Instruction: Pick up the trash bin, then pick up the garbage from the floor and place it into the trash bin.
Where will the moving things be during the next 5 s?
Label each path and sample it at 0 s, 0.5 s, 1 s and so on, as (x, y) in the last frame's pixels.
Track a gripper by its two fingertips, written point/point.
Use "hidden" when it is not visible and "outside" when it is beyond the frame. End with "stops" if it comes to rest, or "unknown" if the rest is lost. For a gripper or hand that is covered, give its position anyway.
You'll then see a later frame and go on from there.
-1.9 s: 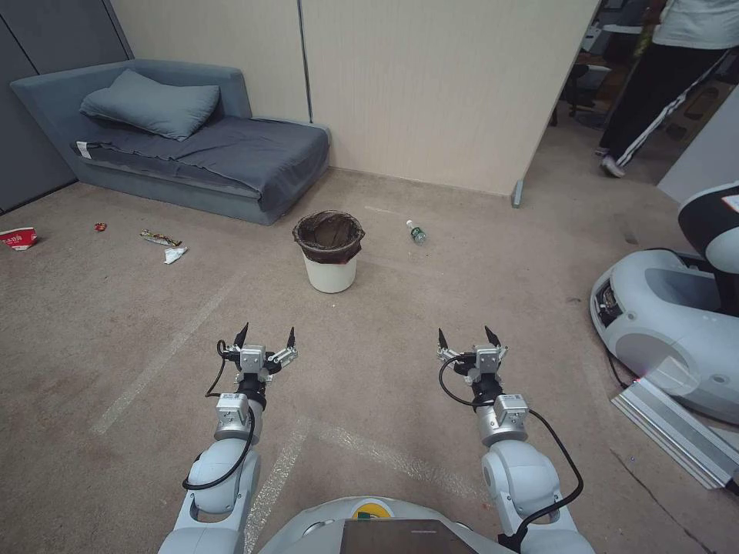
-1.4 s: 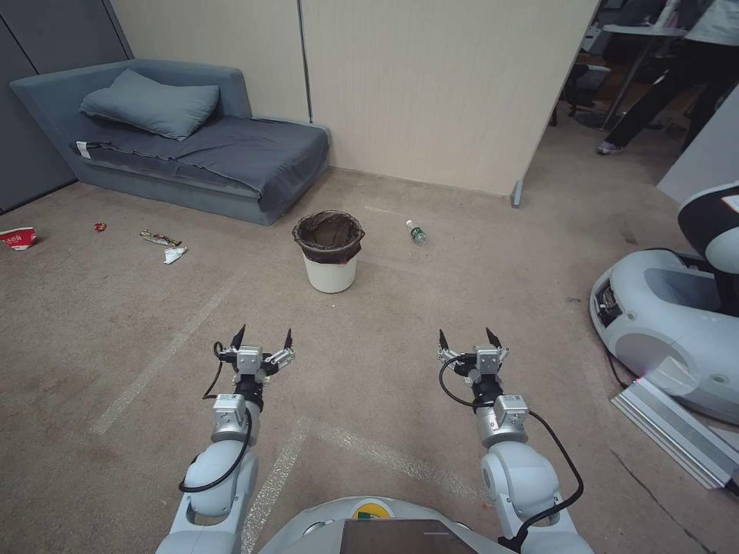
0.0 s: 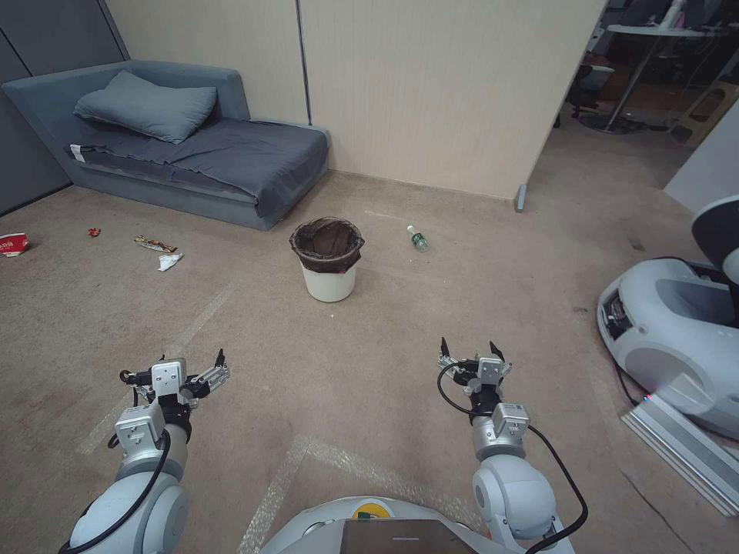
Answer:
white trash bin with black liner: (327, 259) (325, 274) (323, 291) (320, 312) (318, 336) (317, 342) stops
plastic bottle with green label: (417, 238) (420, 249) (424, 262) (428, 276) (433, 293) stops
robot's left gripper: (164, 358)/(223, 347) (168, 357)/(226, 346) (170, 353)/(227, 344) (172, 354)/(228, 345) (172, 355)/(229, 346) (192, 326)/(245, 323) (226, 294)/(270, 296) (250, 307)/(287, 310) (270, 311)/(303, 314) (271, 318)/(305, 319) (270, 329)/(300, 329)
robot's right gripper: (489, 343)/(443, 338) (488, 342)/(443, 338) (488, 341)/(443, 336) (488, 340)/(443, 336) (487, 340)/(442, 336) (488, 342)/(443, 338) (484, 352)/(440, 348) (479, 358)/(436, 354) stops

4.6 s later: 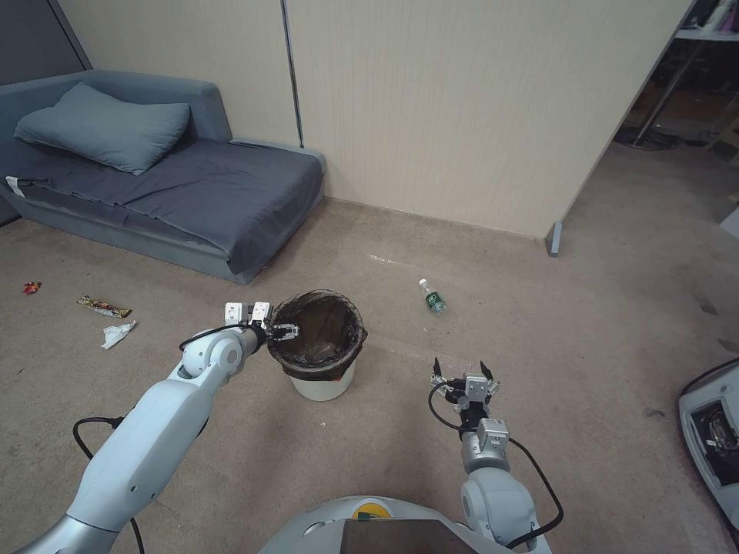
white trash bin with black liner: (316, 344) (314, 345) (312, 347) (309, 333) (317, 317) (323, 324) (325, 336) stops
plastic bottle with green label: (433, 298) (433, 298) (433, 298) (433, 298) (433, 298) (433, 298) (433, 298) (434, 305) (442, 334) (451, 374) (456, 392)
robot's left gripper: (271, 321)/(304, 321) (271, 330)/(297, 330) (280, 333)/(287, 333) (276, 321)/(276, 321) (275, 276)/(275, 276) (283, 286)/(283, 286) (279, 296)/(279, 296) (281, 295)/(282, 295) (281, 296)/(281, 296) (281, 295)/(281, 295) (283, 290)/(283, 290)
robot's right gripper: (479, 362)/(436, 359) (478, 363)/(435, 359) (476, 362)/(434, 359) (476, 362)/(434, 359) (478, 361)/(435, 358) (482, 355)/(438, 352) (484, 352)/(440, 349) (487, 341)/(443, 338) (485, 343)/(441, 340) (484, 344)/(440, 342) (488, 353)/(447, 351)

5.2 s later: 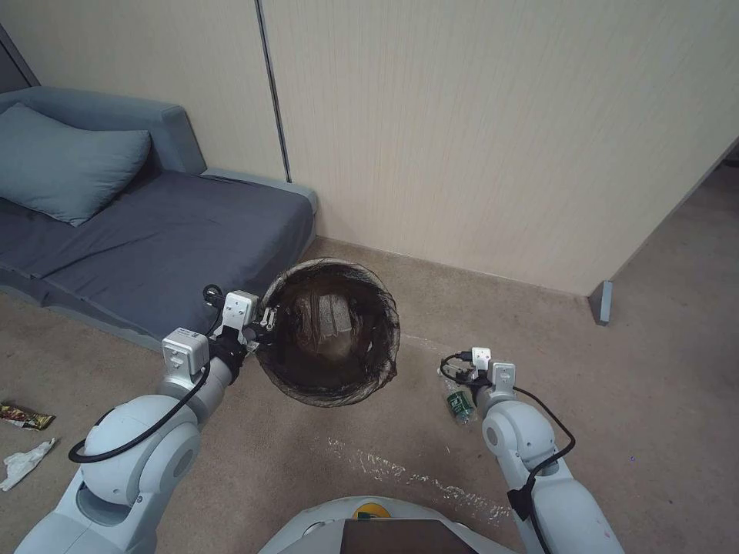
plastic bottle with green label: (457, 399) (457, 399) (457, 399) (456, 399) (454, 399) (458, 396) (463, 359) (458, 306) (420, 284) (387, 288) (338, 297)
robot's right gripper: (482, 364)/(442, 360) (475, 373)/(437, 369) (474, 384)/(438, 383) (471, 399)/(437, 401) (465, 407)/(439, 408) (463, 409)/(450, 410) (474, 377)/(463, 377) (458, 307)/(446, 309) (419, 284)/(408, 291) (384, 295)/(375, 304) (340, 299)/(331, 309)

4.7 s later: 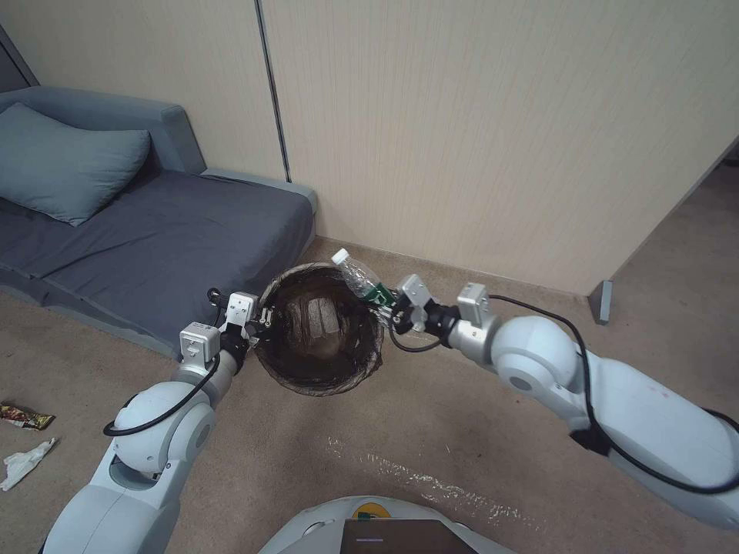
plastic bottle with green label: (369, 289) (318, 302) (307, 309) (312, 321) (316, 332) (319, 341) stops
robot's left gripper: (277, 291)/(277, 292) (272, 292)/(272, 292) (273, 293)/(273, 293) (273, 290)/(273, 291) (274, 290)/(274, 290) (268, 294)/(268, 294) (265, 295)/(265, 295) stops
robot's right gripper: (371, 292)/(363, 301) (324, 306)/(315, 316) (313, 315)/(304, 326) (337, 303)/(311, 330) (367, 257)/(328, 286) (487, 229)/(436, 242) (555, 285)/(495, 283) (538, 304)/(480, 301) stops

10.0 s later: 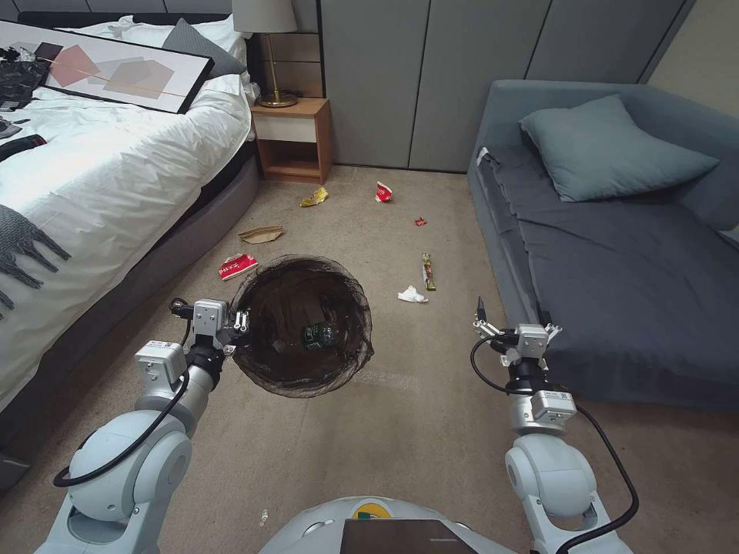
robot's right gripper: (537, 301)/(482, 298) (533, 302)/(479, 299) (532, 300)/(478, 297) (532, 300)/(478, 298) (533, 300)/(478, 298) (533, 300)/(479, 297) (529, 298)/(478, 295) (503, 305)/(459, 307) (473, 338)/(438, 343) (470, 362)/(436, 367) (460, 382)/(426, 387)

